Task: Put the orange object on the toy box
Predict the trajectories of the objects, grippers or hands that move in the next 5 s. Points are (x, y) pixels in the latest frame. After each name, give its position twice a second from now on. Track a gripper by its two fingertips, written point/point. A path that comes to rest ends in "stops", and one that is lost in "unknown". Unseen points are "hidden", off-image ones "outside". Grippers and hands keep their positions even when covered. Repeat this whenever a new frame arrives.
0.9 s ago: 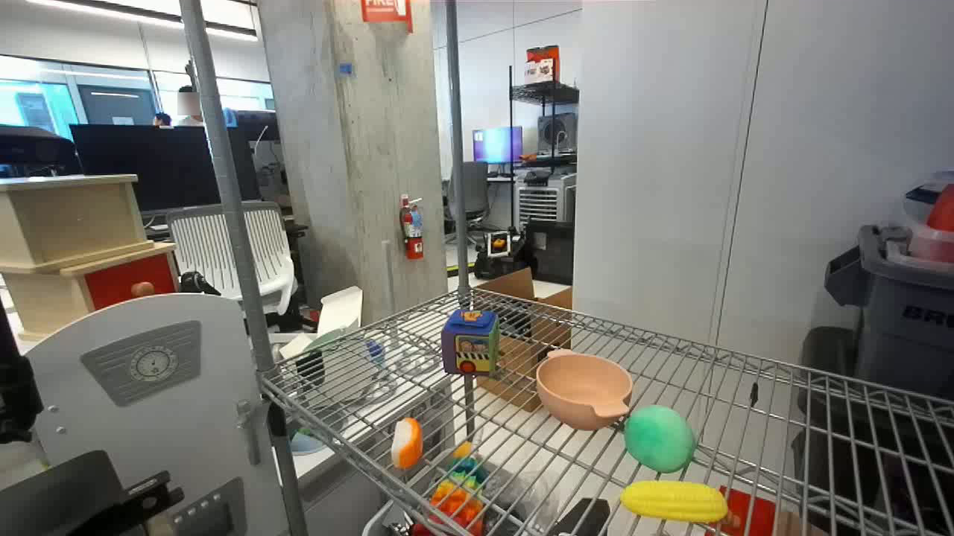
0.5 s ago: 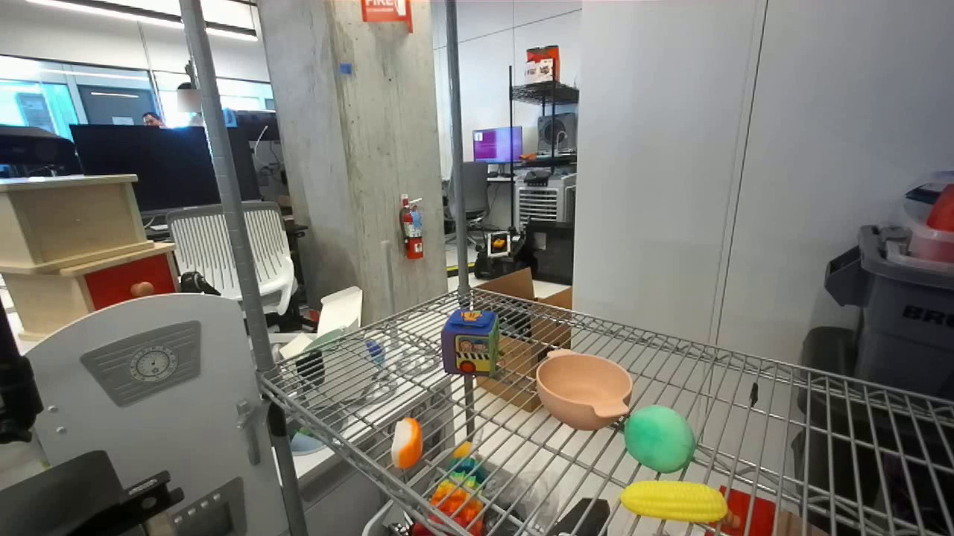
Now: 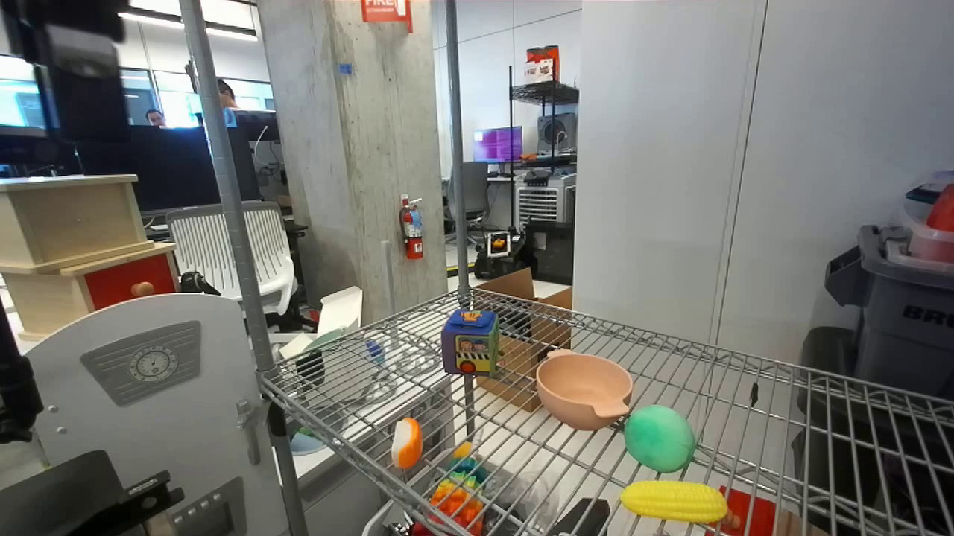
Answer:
orange and white sushi toy: (405, 442) (405, 442) (405, 442) (406, 445) (405, 445) (398, 437) (412, 413) (442, 327) (455, 231) (467, 275) (470, 300)
gripper: (94, 138)/(75, 139) (351, 290)/(297, 262) (435, 386)/(385, 350) (416, 432)/(375, 399) (423, 469)/(384, 437) (408, 451)/(385, 435) (420, 436)/(403, 426) (459, 339)/(441, 332) (466, 243)/(449, 239) (480, 287)/(465, 282) (476, 313)/(463, 307)

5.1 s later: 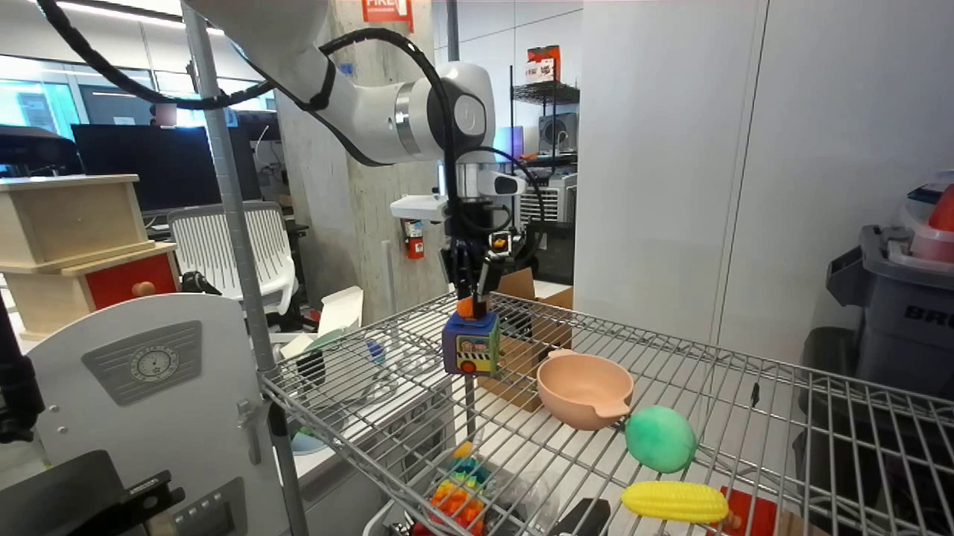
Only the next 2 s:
gripper: (477, 315)/(464, 310) (476, 323)/(460, 316) (482, 316)/(452, 304) (483, 311)/(453, 299) (487, 295)/(456, 284)

